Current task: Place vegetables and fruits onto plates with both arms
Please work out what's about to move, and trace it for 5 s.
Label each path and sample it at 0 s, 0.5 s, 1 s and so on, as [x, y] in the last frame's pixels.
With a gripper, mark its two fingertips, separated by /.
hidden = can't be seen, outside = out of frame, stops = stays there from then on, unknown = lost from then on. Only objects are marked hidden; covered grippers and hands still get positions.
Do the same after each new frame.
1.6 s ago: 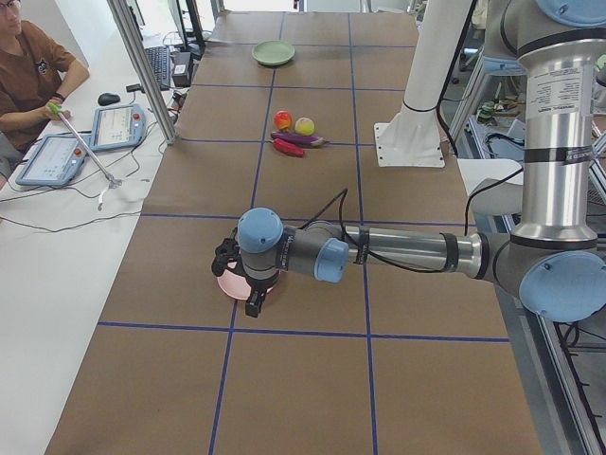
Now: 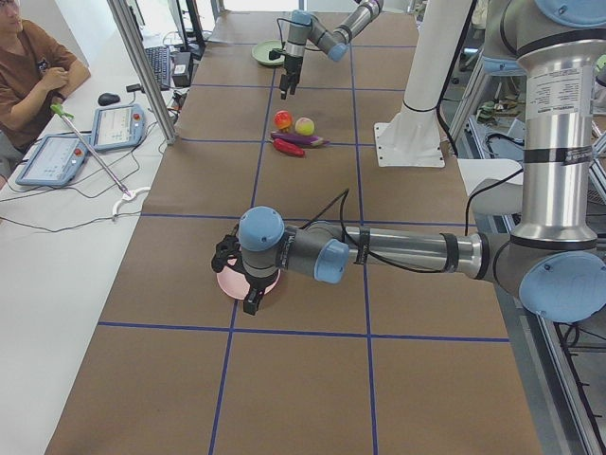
red round fruit: [282, 120] [282, 120] [282, 120] [282, 120] [277, 112] [271, 93] [265, 62] [264, 42] [270, 42] [274, 42] [275, 42]
robot's left gripper: [254, 307]/[268, 277] [254, 307]/[268, 276] [253, 305]/[266, 275] [253, 281]/[263, 251] [261, 238]/[266, 211] [270, 190]/[274, 167] [285, 158]/[291, 139] [289, 150]/[295, 133] [289, 153]/[295, 139] [290, 155]/[295, 142] [292, 155]/[296, 144]
robot's right gripper: [284, 100]/[292, 95] [281, 112]/[291, 107] [280, 117]/[290, 112] [279, 120]/[288, 115] [278, 119]/[286, 115] [259, 88]/[267, 85] [254, 54]/[259, 50] [264, 41]/[267, 35] [271, 39]/[273, 31] stops

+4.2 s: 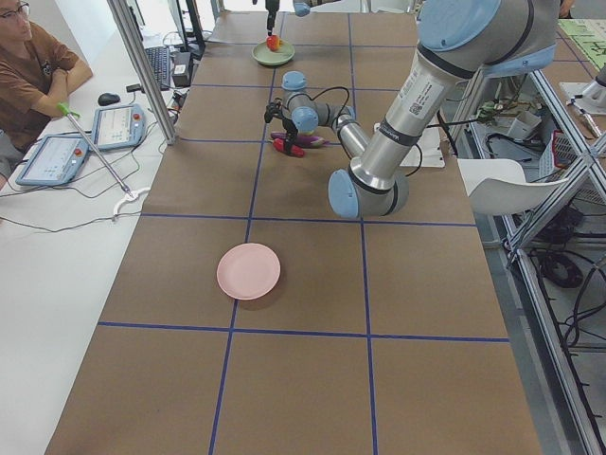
red chili pepper: [288, 148] [288, 148] [287, 147] [284, 145] [281, 143] [273, 169] [255, 214] [240, 254] [238, 274] [238, 278] [239, 281]
robot's left gripper: [288, 154]/[294, 140] [290, 155]/[295, 143] [293, 155]/[297, 145] [292, 154]/[296, 146] [288, 149]/[290, 144] [280, 172]/[282, 167] [261, 222]/[264, 216] [245, 263]/[249, 257] [243, 284]/[248, 273] [240, 272]/[251, 250] [248, 241]/[255, 218]
robot's right gripper: [271, 38]/[274, 30] [271, 37]/[273, 29] [271, 37]/[274, 29] [271, 35]/[274, 28] [269, 29]/[273, 22] [271, 25]/[276, 20] [280, 27]/[287, 23] [285, 48]/[294, 44] [288, 69]/[299, 65] [293, 86]/[304, 82] [301, 105]/[313, 102]

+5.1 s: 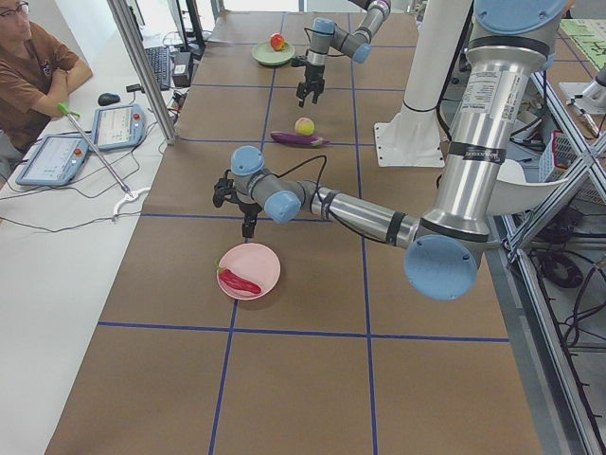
yellow round fruit: [304, 127] [304, 127] [304, 127] [304, 127] [298, 112] [290, 94] [283, 73] [276, 53] [275, 46] stops
robot's left gripper: [250, 236]/[257, 213] [264, 219]/[268, 196] [269, 210]/[272, 187] [270, 209]/[273, 186] [274, 201]/[276, 180] [284, 173]/[286, 153] [305, 143]/[306, 124] [305, 127]/[308, 110] [299, 134]/[302, 119] [296, 143]/[301, 131] [297, 145]/[301, 136]
robot's right gripper: [302, 108]/[314, 104] [302, 117]/[316, 114] [301, 122]/[315, 119] [301, 125]/[315, 122] [301, 125]/[314, 122] [284, 103]/[294, 101] [271, 70]/[278, 67] [271, 49]/[276, 45] [277, 44]/[281, 39] [278, 44]/[283, 37] [273, 35]/[279, 30]

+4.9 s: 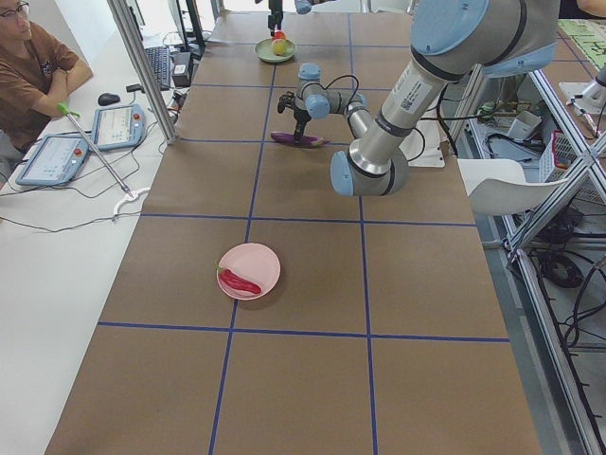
purple eggplant: [298, 139] [296, 135] [272, 148] [264, 195] [258, 240] [259, 254] [261, 269] stops
robot's left gripper: [297, 145]/[301, 135] [294, 140]/[296, 134] [271, 152]/[273, 145] [250, 203]/[254, 196] [255, 248]/[260, 240] [256, 265]/[264, 250] [249, 267]/[261, 245] [235, 264]/[248, 241] [224, 262]/[234, 236] [217, 269]/[229, 242] [223, 296]/[236, 266]
robot's right gripper: [274, 38]/[280, 32] [276, 24]/[282, 20] [293, 21]/[297, 16] [298, 20]/[300, 15] [297, 20]/[300, 15] [297, 20]/[300, 15] [297, 20]/[299, 15] [296, 22]/[298, 17] [294, 22]/[296, 17] [290, 17]/[291, 12] [288, 16]/[289, 11]

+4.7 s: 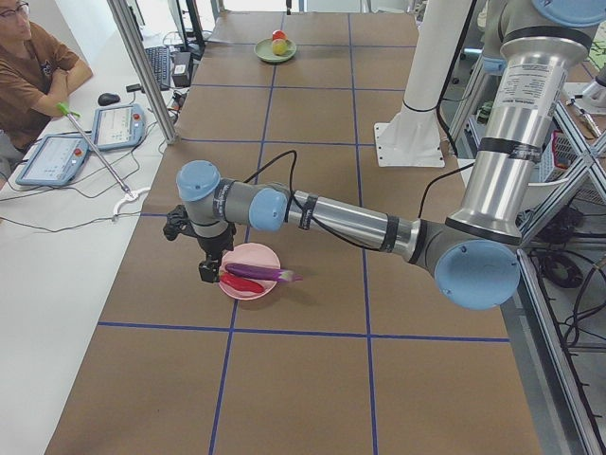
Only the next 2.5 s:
robot's left gripper: [217, 281]/[230, 252] [229, 307]/[241, 276] [231, 314]/[242, 283] [233, 308]/[241, 275] stops

